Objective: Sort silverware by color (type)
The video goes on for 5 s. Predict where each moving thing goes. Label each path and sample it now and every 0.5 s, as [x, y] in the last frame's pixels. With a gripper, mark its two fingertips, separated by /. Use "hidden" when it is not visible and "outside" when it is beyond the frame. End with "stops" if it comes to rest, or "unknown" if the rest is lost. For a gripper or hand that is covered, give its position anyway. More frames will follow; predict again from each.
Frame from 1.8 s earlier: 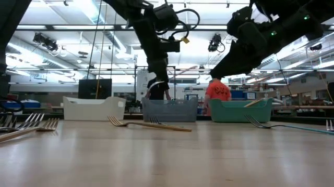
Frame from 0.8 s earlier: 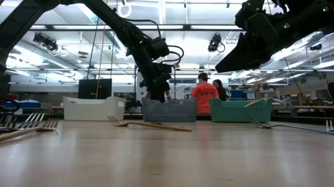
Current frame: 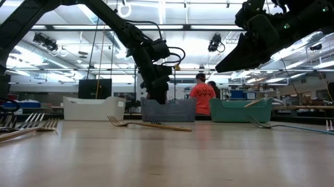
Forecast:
robot's left gripper: [162, 103]/[164, 103] [161, 84]/[163, 84] [157, 63]/[158, 62] [135, 58]/[134, 56] [109, 50]/[104, 46] [87, 37]/[81, 30] [76, 30]/[70, 22] [93, 31]/[92, 25] [113, 40]/[111, 36] [145, 42]/[141, 42] [162, 41]/[158, 41]
robot's right gripper: [215, 69]/[216, 71] [216, 70]/[217, 72] [214, 71]/[215, 72] [209, 69]/[210, 70] [201, 61]/[203, 62] [196, 57]/[198, 58] [191, 46]/[193, 48] [190, 46]/[192, 48] [192, 53]/[194, 56] [200, 65]/[200, 69] [209, 67]/[209, 72]

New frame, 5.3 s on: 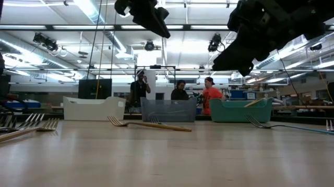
black fork: [165, 123] [165, 123] [165, 123] [165, 123] [165, 123] [165, 123] [165, 123] [160, 116] [155, 109] [150, 101] [159, 54]
robot's left gripper: [169, 37]/[165, 35] [180, 41]/[177, 40] [183, 77]/[179, 76] [178, 103]/[173, 102] [173, 114]/[167, 113] [168, 121]/[162, 121] [165, 126]/[158, 128] [158, 128]/[157, 128] [152, 123]/[152, 123] [149, 102]/[149, 102] [157, 55]/[157, 55]
robot's right gripper: [213, 63]/[212, 69] [217, 65]/[216, 70] [219, 68]/[218, 72] stops

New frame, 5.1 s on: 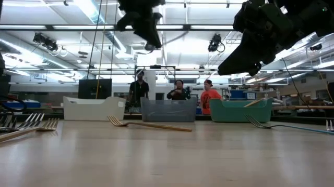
black fork: [161, 44] [145, 27] [128, 10] [125, 17] [122, 23] [117, 29] [113, 44] [109, 60] [108, 72] [107, 77] [105, 82]
robot's left gripper: [160, 46]/[160, 47] [160, 13]/[160, 13] outside [139, 1]/[139, 1] [124, 23]/[124, 23] [118, 31]/[118, 30] [113, 47]/[113, 47] [109, 61]/[109, 61] [104, 74]/[104, 74] [103, 77]/[103, 77] [100, 82]/[100, 82]

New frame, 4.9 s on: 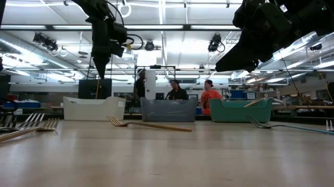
black fork: [106, 79] [98, 100] hidden hidden hidden hidden hidden hidden hidden hidden hidden
robot's left gripper: [102, 79]/[102, 79] [90, 100]/[90, 100] [94, 107]/[94, 107] [87, 116]/[87, 116] [84, 114]/[84, 115] [89, 100]/[89, 101] [108, 85]/[108, 85] [116, 80]/[115, 80] [121, 77]/[119, 77] [124, 75]/[123, 75] [123, 75]/[122, 75]
robot's right gripper: [216, 66]/[215, 70] [214, 65]/[214, 69] [214, 65]/[213, 69] [213, 65]/[213, 68] [213, 65]/[213, 68] [213, 65]/[213, 68] [213, 65]/[213, 68] [213, 65]/[213, 68] [215, 72]/[216, 75] [258, 102]/[260, 102] [276, 114]/[277, 114]

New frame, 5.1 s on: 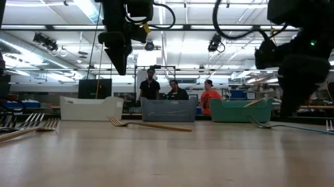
fork with teal handle: [291, 126] [290, 127] [283, 125] [257, 108] [224, 89] [207, 77] [199, 76] [195, 77] [195, 77] [196, 76] [200, 74]
robot's left gripper: [123, 75]/[122, 75] [124, 75]/[122, 75] [124, 75]/[123, 75] [152, 62]/[148, 63] [165, 48]/[161, 52] [179, 42]/[174, 47] [187, 65]/[181, 72] [192, 63]/[187, 70] [191, 62]/[185, 70] [193, 61]/[186, 69] [182, 53]/[177, 60]
robot's right gripper: [280, 119]/[281, 119] [285, 128]/[286, 127] [285, 128]/[285, 128] [253, 108]/[253, 108] [213, 84]/[213, 84] [198, 71]/[198, 72] [196, 71]/[196, 71] [196, 71]/[196, 71] [196, 71]/[196, 71] [197, 72]/[197, 72] [203, 71]/[203, 71]

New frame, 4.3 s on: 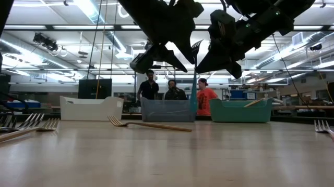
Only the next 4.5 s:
fork with teal handle: [195, 77] [199, 75] [202, 72] [199, 55] [197, 33] [198, 27] [201, 23] [201, 21] [188, 29] [165, 43]
robot's left gripper: [193, 62]/[186, 70] [189, 59]/[183, 66] [179, 37]/[174, 45] [181, 33]/[173, 41] [196, 17]/[188, 27] [202, 14]/[193, 26] [207, 14]/[201, 23] [204, 20]/[203, 21] [192, 29]/[191, 29] [173, 45]/[173, 46]
robot's right gripper: [196, 71]/[196, 71] [198, 72]/[198, 72] [203, 65]/[203, 65] [200, 49]/[200, 49] [198, 27]/[198, 27] [199, 21]/[199, 21] [199, 17]/[199, 17] [199, 17]/[198, 19] [198, 36]/[198, 40] [201, 55]/[202, 57]

